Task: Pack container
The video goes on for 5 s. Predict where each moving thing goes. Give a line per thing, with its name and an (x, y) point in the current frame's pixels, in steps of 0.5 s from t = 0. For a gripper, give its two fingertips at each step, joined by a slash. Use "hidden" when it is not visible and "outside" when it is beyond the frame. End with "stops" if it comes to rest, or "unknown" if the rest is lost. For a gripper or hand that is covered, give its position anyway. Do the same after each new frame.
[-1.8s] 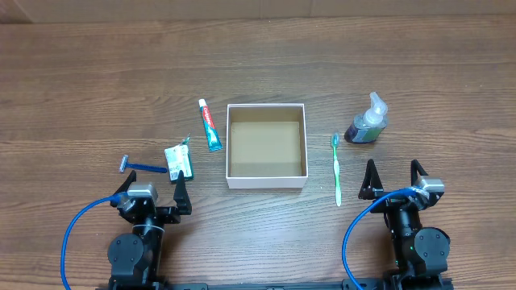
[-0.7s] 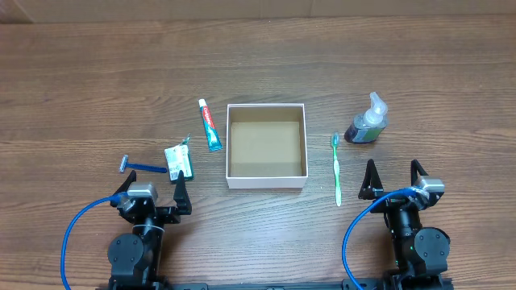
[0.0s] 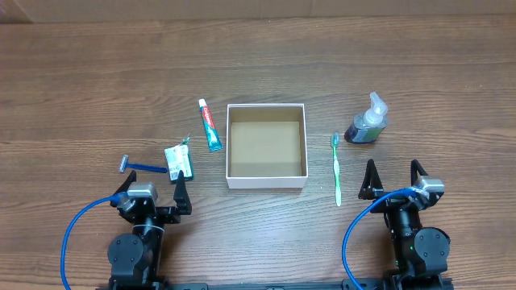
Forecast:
right gripper: (371, 160)/(414, 160) (371, 160)/(414, 160) (371, 160)/(414, 160) (371, 160)/(414, 160) (371, 160)/(414, 160) (371, 160)/(414, 160) (371, 160)/(414, 160) (371, 160)/(414, 160) (371, 160)/(414, 160) (370, 160)/(414, 160) (362, 160)/(406, 152)

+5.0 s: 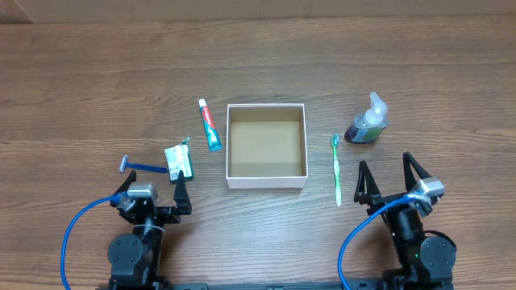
dark soap pump bottle: (367, 122) (367, 122) (367, 122) (367, 122) (367, 122) (367, 122) (366, 123) (348, 116) (321, 105) (285, 104) (283, 120)
right gripper: (362, 160)/(406, 152) (378, 137)/(428, 137) (372, 122)/(419, 125) (363, 109)/(406, 111) (360, 108)/(396, 110) (361, 113)/(387, 114) (363, 114)/(381, 116) (348, 108)/(367, 110) (322, 98)/(342, 100) (287, 96)/(306, 97) (273, 108)/(293, 108)

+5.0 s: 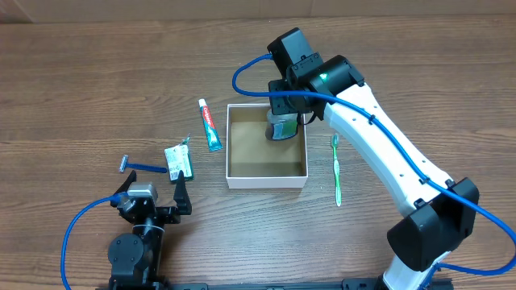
dark soap pump bottle: (283, 120) (281, 113) (282, 133) (282, 146) stops
green and white toothbrush: (336, 168) (336, 168) (336, 168) (336, 168) (336, 168) (336, 168) (336, 168) (333, 162) (324, 145) (314, 128) (273, 147)
right gripper: (273, 108)/(293, 108) (272, 103)/(292, 103) (269, 107)/(299, 107) (286, 106)/(323, 107) (316, 114)/(352, 116) (328, 139)/(358, 141) (328, 163)/(347, 164) (329, 165)/(338, 165) (321, 155)/(330, 154) (313, 145)/(322, 143) (277, 155)/(287, 150)

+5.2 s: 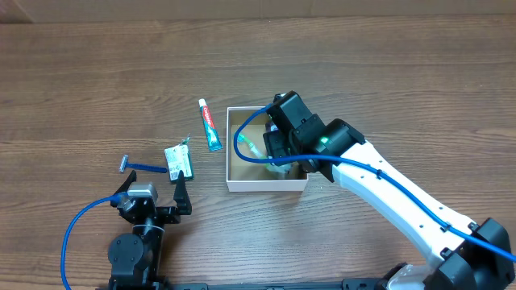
left gripper: (133, 171)/(181, 171) (133, 171)/(181, 171) (133, 171)/(181, 171) (133, 171)/(181, 171) (133, 171)/(181, 171) (140, 173)/(187, 174) (165, 178)/(205, 182) (141, 169)/(187, 164) (157, 160)/(198, 151) (160, 161)/(201, 152) (169, 154)/(189, 150)
right gripper: (268, 159)/(278, 153) (373, 132)/(389, 143) (399, 130)/(418, 143) stops

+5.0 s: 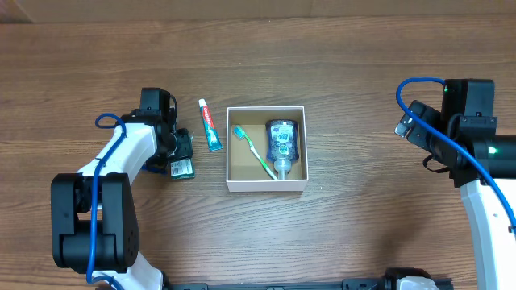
green and white packet: (181, 160) (176, 140) (239, 122) (249, 158) (249, 165) stops
toothpaste tube: (210, 126) (210, 126) (210, 126) hidden (210, 126) (210, 126) (210, 126) (206, 128) (198, 133) stops
left gripper: (169, 154)/(189, 150) (162, 132)/(185, 128) (224, 117)/(249, 114) (231, 129)/(270, 125) (210, 129)/(248, 120) (188, 128)/(223, 115) (191, 131)/(221, 120) (194, 132)/(218, 125) (190, 128)/(211, 127) (190, 122)/(213, 121) (191, 127)/(210, 125)

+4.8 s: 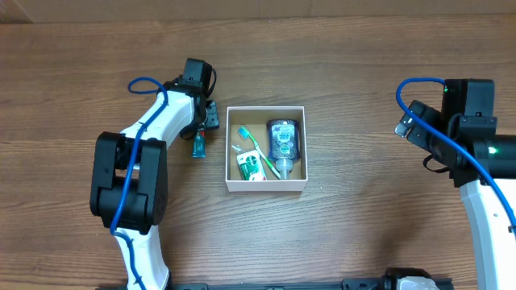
toothpaste tube: (199, 133) (197, 136) (210, 118) (236, 137) (258, 152) (263, 148) stops
left gripper: (190, 126)/(214, 124) (192, 129)/(202, 127) (204, 107)/(216, 106) (230, 123)/(243, 124) (244, 136)/(259, 138) (187, 145)/(210, 140) (138, 167)/(161, 150) (140, 181)/(161, 161) (140, 185)/(161, 162) (141, 185)/(157, 165) (142, 182)/(151, 171)

